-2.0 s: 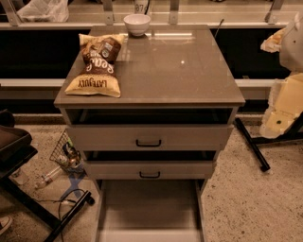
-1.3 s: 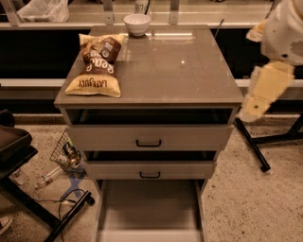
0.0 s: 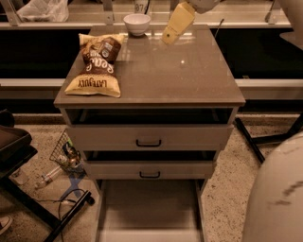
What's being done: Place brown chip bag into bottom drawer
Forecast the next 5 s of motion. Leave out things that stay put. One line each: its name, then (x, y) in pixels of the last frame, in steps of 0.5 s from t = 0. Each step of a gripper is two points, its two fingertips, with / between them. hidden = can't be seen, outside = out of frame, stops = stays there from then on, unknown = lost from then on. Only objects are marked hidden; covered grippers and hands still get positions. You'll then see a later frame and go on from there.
brown chip bag: (97, 66) (97, 66) (97, 66) (97, 66) (97, 66) (95, 66) (91, 68) (91, 67) (90, 68) (95, 59) (108, 55)
robot gripper: (163, 44)/(188, 2) (151, 47)/(178, 9) (131, 49)/(164, 19) (107, 50)/(148, 30) (83, 51)/(132, 42) (74, 60)/(116, 50) (82, 65)/(100, 57) (83, 65)/(96, 57) (80, 66)/(94, 58) (87, 57)/(98, 50) (100, 53)/(110, 46)

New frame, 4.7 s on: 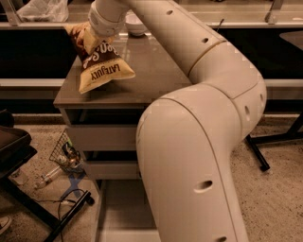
brown chip bag: (97, 56) (114, 55) (131, 53) (144, 54) (147, 58) (163, 83) (180, 113) (189, 135) (189, 144) (190, 157) (192, 177)
robot gripper: (89, 54)/(100, 47) (105, 52)/(115, 45) (121, 50)/(131, 43) (132, 51)/(142, 44) (135, 56)/(145, 49) (153, 79)/(161, 69) (170, 107)/(177, 97) (181, 128)/(186, 118) (181, 137)/(186, 127) (183, 150)/(188, 141) (189, 170)/(193, 162)

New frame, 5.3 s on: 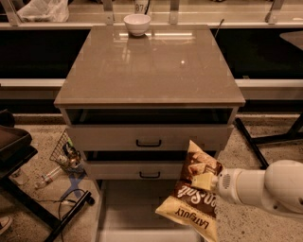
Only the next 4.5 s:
brown chip bag: (194, 190) (191, 206) (191, 207) (187, 213) (180, 218) (175, 221) (170, 225) (157, 220) stops
robot gripper: (192, 183)/(196, 176) (190, 201)/(194, 194) (190, 203)/(193, 196) (187, 209)/(190, 203) (181, 215)/(184, 210) (176, 218)/(179, 213) (171, 221)/(174, 216) (157, 217)/(161, 212) stops

